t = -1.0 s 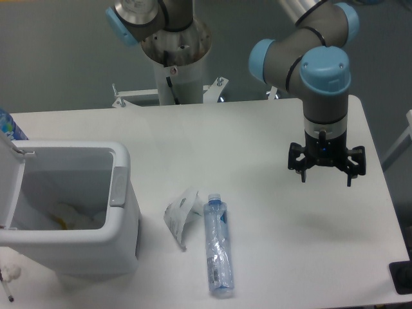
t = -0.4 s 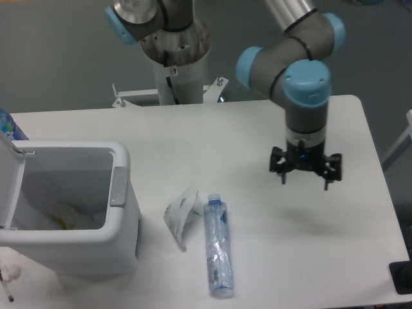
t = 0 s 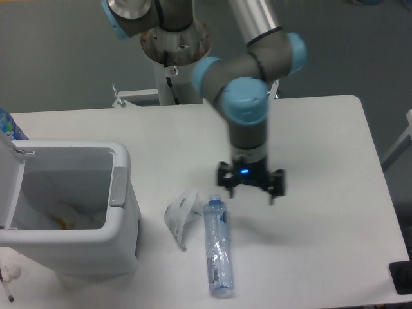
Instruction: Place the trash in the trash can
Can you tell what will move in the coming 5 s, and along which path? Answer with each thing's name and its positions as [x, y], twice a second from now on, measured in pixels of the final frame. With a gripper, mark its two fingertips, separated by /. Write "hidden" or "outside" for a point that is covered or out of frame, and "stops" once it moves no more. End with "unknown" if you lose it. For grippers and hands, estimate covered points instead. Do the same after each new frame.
crumpled white plastic wrapper: [182, 217] [180, 217] [184, 215] [197, 212] [170, 203] [96, 184] [91, 209] stops
gripper: [274, 200]/[237, 195] [203, 194]/[173, 182] [183, 193]/[183, 193] [187, 184]/[187, 184] [171, 168]/[171, 168] [90, 145]/[77, 139] [79, 147]/[27, 120] [260, 232]/[214, 224] [257, 269]/[217, 268] [243, 276]/[205, 276] [243, 279]/[208, 281]

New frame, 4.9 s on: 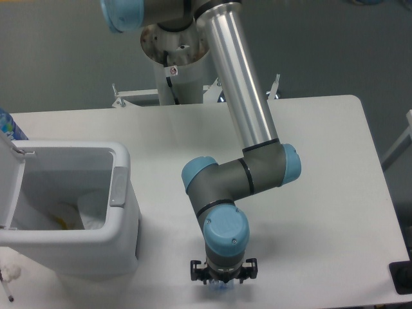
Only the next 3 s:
clear plastic bottle: [218, 247] [218, 247] [212, 248] [179, 230] [80, 208] [71, 197] [77, 200]
gripper: [242, 280]/[206, 280] [222, 282]/[220, 282] [221, 280]/[219, 280] [199, 247]/[196, 246] [73, 216]/[67, 213] [85, 213]/[25, 180] [259, 217]/[206, 206]

